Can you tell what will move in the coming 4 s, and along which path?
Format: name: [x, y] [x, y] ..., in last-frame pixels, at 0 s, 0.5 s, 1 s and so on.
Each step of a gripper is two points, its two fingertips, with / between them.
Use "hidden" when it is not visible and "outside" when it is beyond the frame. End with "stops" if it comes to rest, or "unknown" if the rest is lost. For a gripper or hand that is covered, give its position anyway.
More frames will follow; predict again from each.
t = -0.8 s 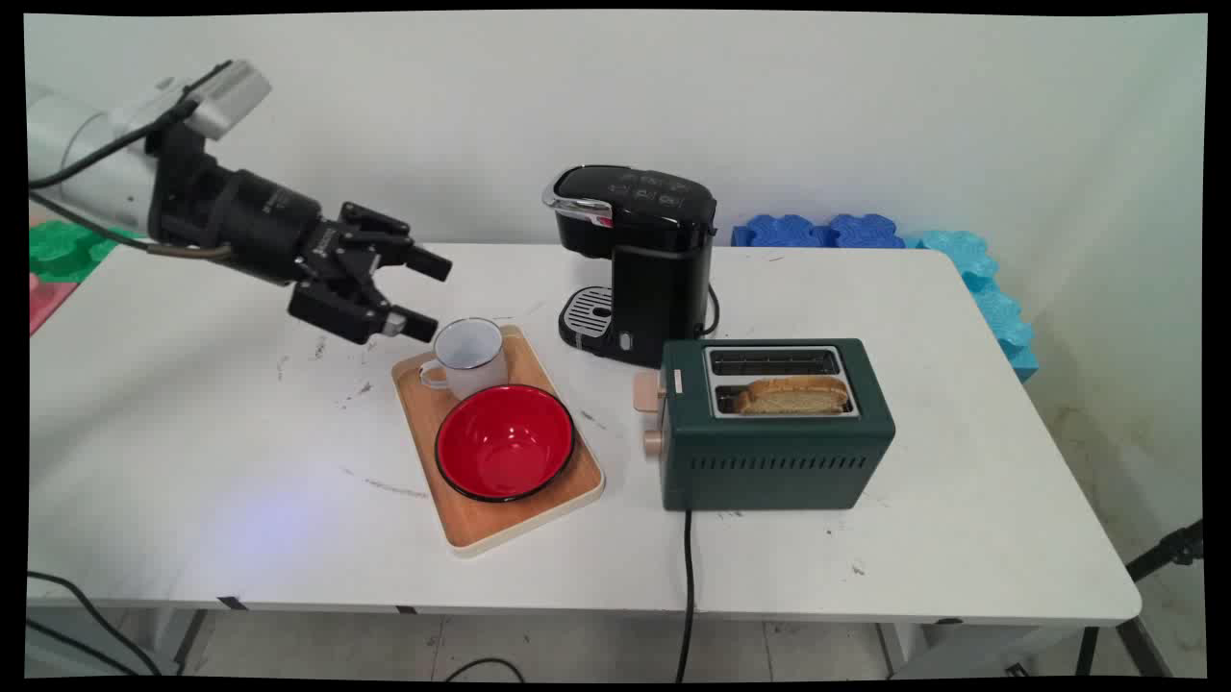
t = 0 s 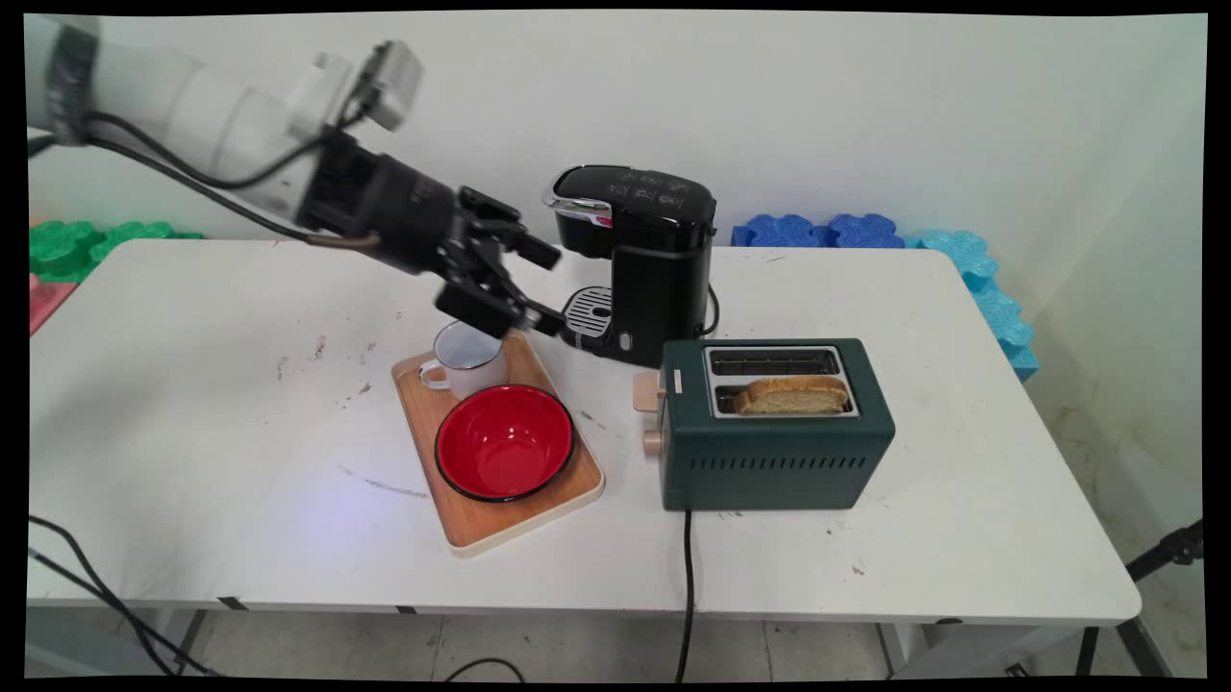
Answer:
peach toaster lever: [646, 390] [646, 390] [646, 390] [646, 391] [646, 393] [646, 402] [646, 412] [647, 420] [648, 425]
black robot gripper: [558, 259]/[564, 327] [614, 301]/[625, 343] [632, 336]/[633, 360] [644, 365]/[638, 376] [649, 382]/[643, 391] [654, 390]/[648, 400] [654, 399]/[648, 408] [654, 405]/[648, 415] [654, 409]/[648, 419]

